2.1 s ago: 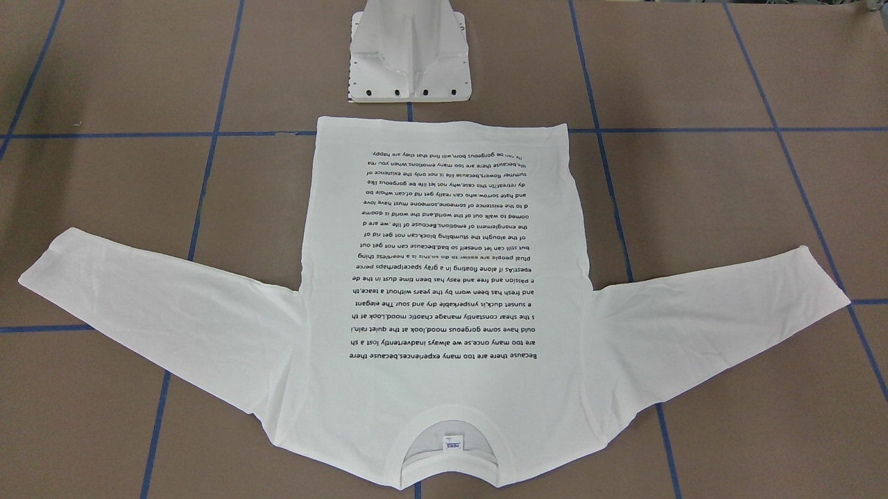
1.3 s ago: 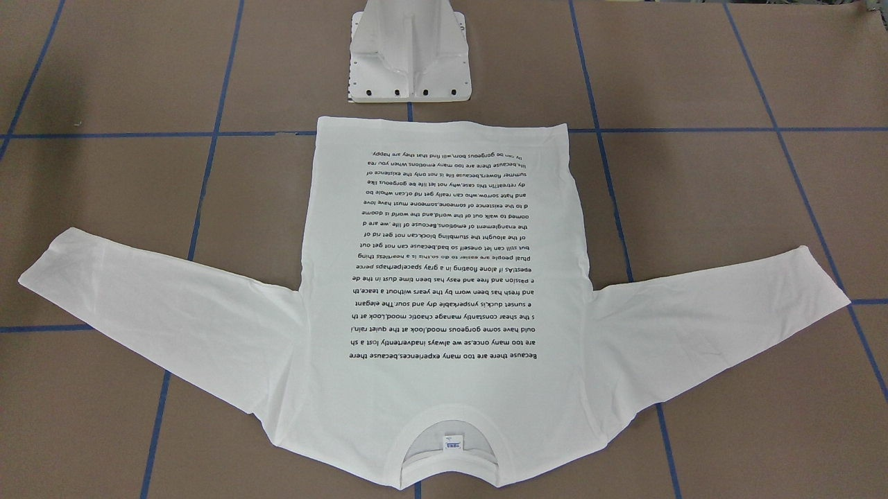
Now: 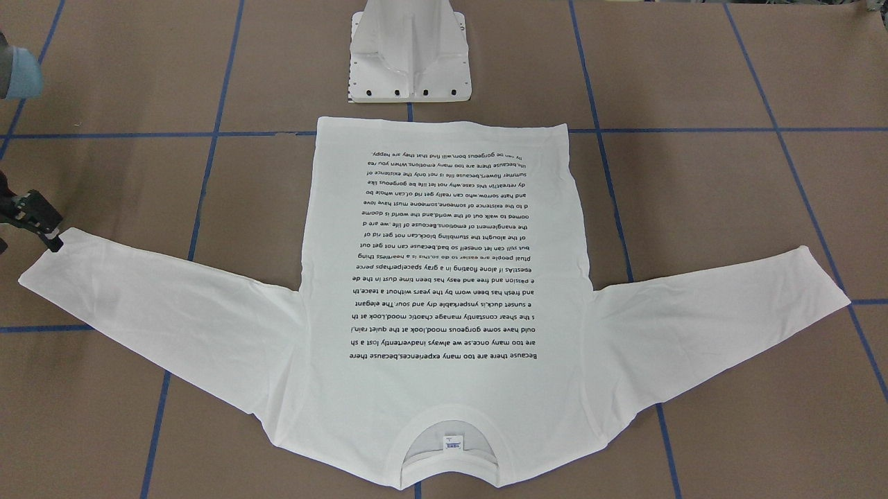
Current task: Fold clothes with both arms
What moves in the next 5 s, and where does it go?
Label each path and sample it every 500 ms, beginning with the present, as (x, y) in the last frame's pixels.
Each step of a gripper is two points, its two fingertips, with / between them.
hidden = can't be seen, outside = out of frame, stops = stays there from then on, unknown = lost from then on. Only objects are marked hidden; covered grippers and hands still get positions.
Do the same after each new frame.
white long-sleeve shirt with black text: (443, 308) (443, 308) (443, 308) (443, 308) (443, 308) (444, 308) (458, 307) (474, 306) (487, 305) stops
robot's right gripper: (65, 251)/(14, 252) (89, 244)/(41, 243) (83, 242)/(38, 239) (89, 244)/(49, 240) (76, 245)/(70, 245) (87, 248)/(86, 248) (194, 281)/(194, 281) (380, 249)/(379, 249) (507, 241)/(506, 242) (547, 223)/(545, 224) (565, 206)/(530, 221)

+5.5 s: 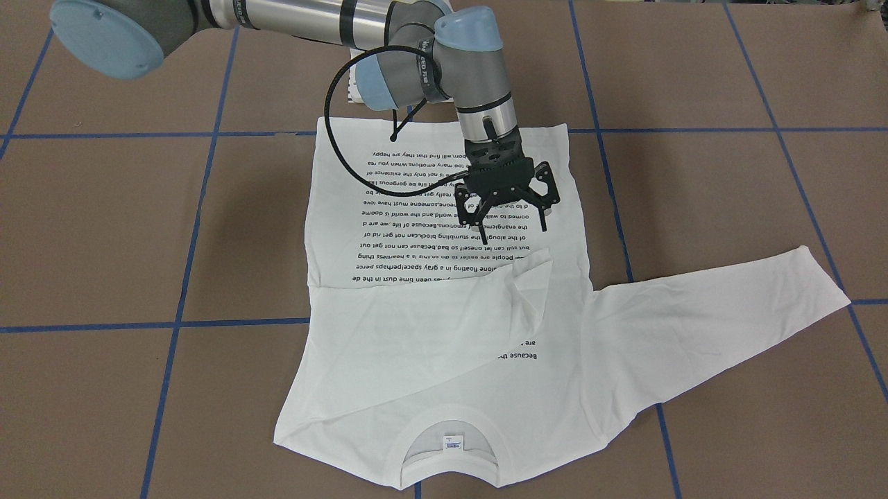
robot's left gripper: outside outside outside/(858, 241) (855, 261)/(815, 255) (836, 260)/(799, 255) (821, 259)/(784, 253) (814, 258)/(779, 251) (808, 256)/(782, 252) (791, 255)/(790, 255) (763, 274)/(762, 274) (692, 319)/(691, 318)
robot's right gripper: (537, 233)/(483, 244) (387, 269)/(325, 273) (156, 254)/(85, 266) (73, 229)/outside (62, 228)/outside stops

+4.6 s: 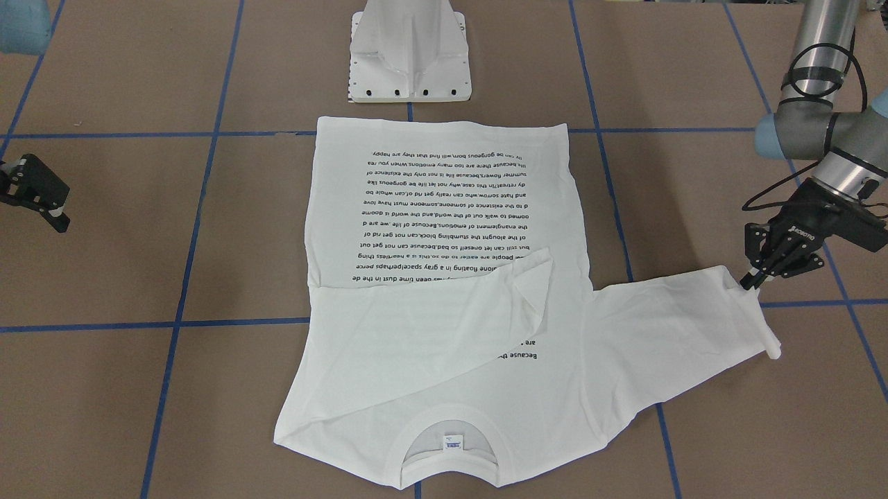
white long-sleeve shirt with black text: (479, 306) (466, 305) (453, 304) stops
robot's left gripper: (748, 286)/(747, 286) (659, 328)/(657, 327) (489, 313)/(488, 312) (402, 274)/(400, 273) (376, 249)/(372, 247) (398, 248)/(363, 229) (493, 261)/(441, 235) (664, 288)/(606, 253) (727, 295)/(665, 259) stops
robot's right gripper: (64, 228)/outside (64, 228)/outside (63, 229)/outside (62, 228)/outside (62, 228)/outside (91, 229)/(17, 240) (227, 243)/(161, 250) (336, 282)/(277, 281) (400, 293)/(345, 286) (428, 294)/(378, 283) (429, 306)/(379, 296)

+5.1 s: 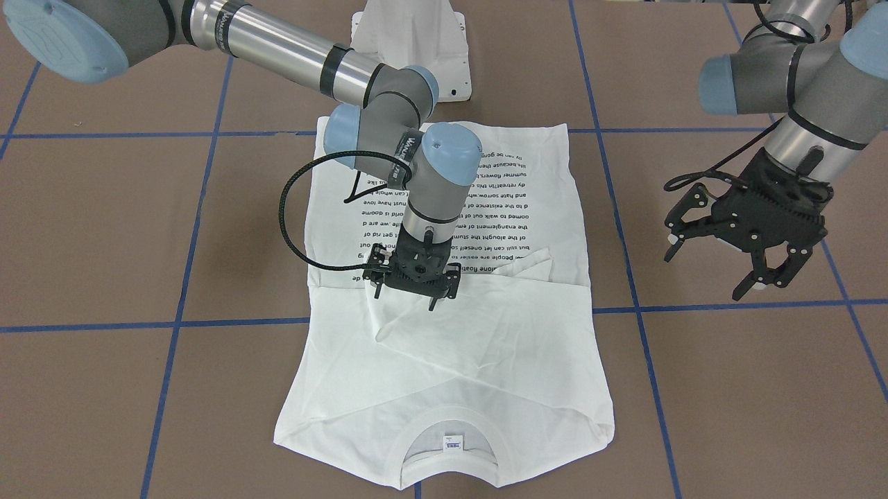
robot's right gripper: (428, 307)/(379, 296) (425, 304)/(376, 293) (415, 302)/(368, 290) (398, 296)/(351, 285) (333, 294)/(285, 284) (329, 299)/(276, 291) (426, 288)/(373, 279) (434, 294)/(391, 284) (422, 298)/(390, 290) (419, 298)/(388, 290) (406, 296)/(403, 296)

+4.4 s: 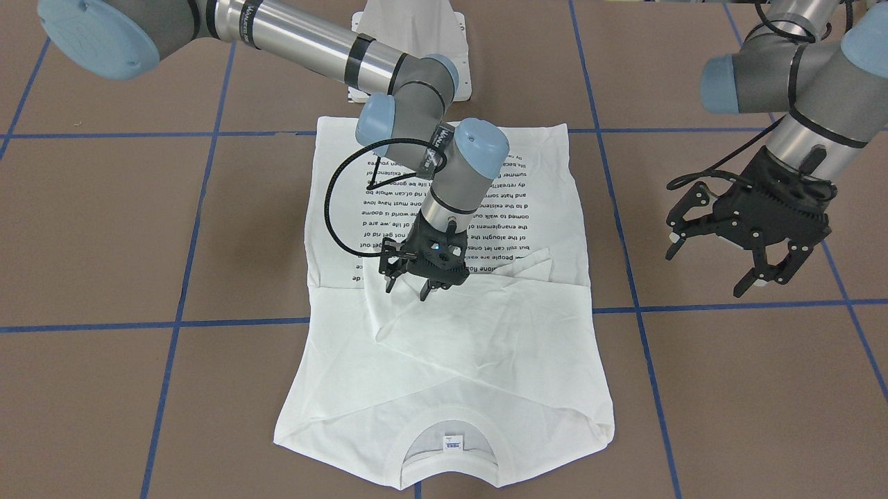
robot's left gripper: (733, 292)/(671, 258) (733, 292)/(671, 258) (732, 292)/(670, 258) (733, 291)/(671, 257) (733, 290)/(672, 257) (724, 286)/(664, 254) (659, 217)/(607, 192) (601, 163)/(556, 149) (585, 146)/(543, 139) (577, 140)/(542, 137) (574, 141)/(553, 140)
robot's right gripper: (420, 298)/(388, 290) (413, 298)/(396, 294) (398, 291)/(398, 291) (336, 287)/(335, 287) (322, 293)/(315, 292) (337, 270)/(286, 263) (327, 191)/(274, 189) (320, 150)/(273, 150) (320, 139)/(274, 140) stops

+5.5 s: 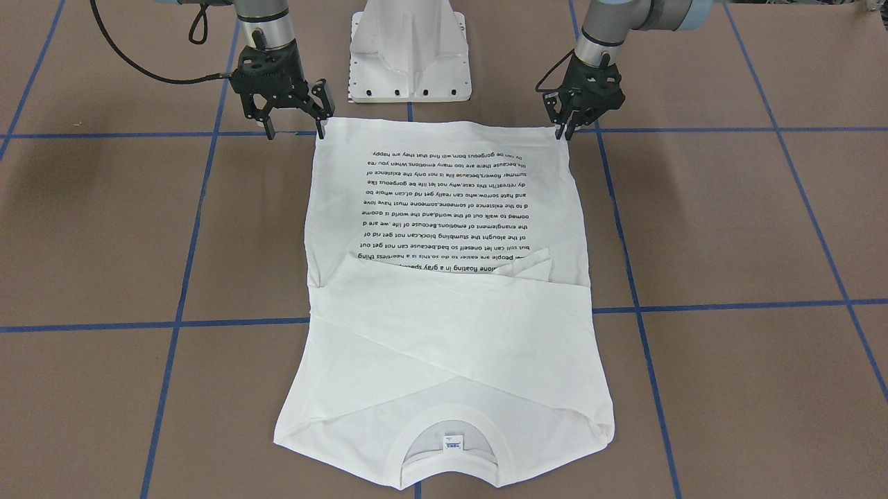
white long-sleeve shirt with black text: (447, 304) (447, 304) (447, 304) (447, 304) (447, 304) (447, 304) (447, 304) (447, 304) (444, 287) (436, 247) (428, 207)
robot's left gripper: (565, 139)/(556, 138) (571, 137)/(558, 136) (568, 135)/(557, 135) (561, 134)/(559, 134) (551, 131)/(551, 131) (548, 130)/(547, 130) (548, 129)/(547, 129) (547, 127)/(547, 127) (543, 121)/(543, 121) (529, 69)/(528, 68) outside
robot's right gripper: (321, 139)/(275, 140) (322, 139)/(276, 139) (322, 139)/(276, 140) (322, 139)/(276, 140) (328, 129)/(286, 125) (337, 124)/(304, 118) (336, 126)/(311, 121) (331, 126)/(317, 123) (324, 127)/(322, 126) (295, 83)/(294, 83) (270, 31)/(269, 30)

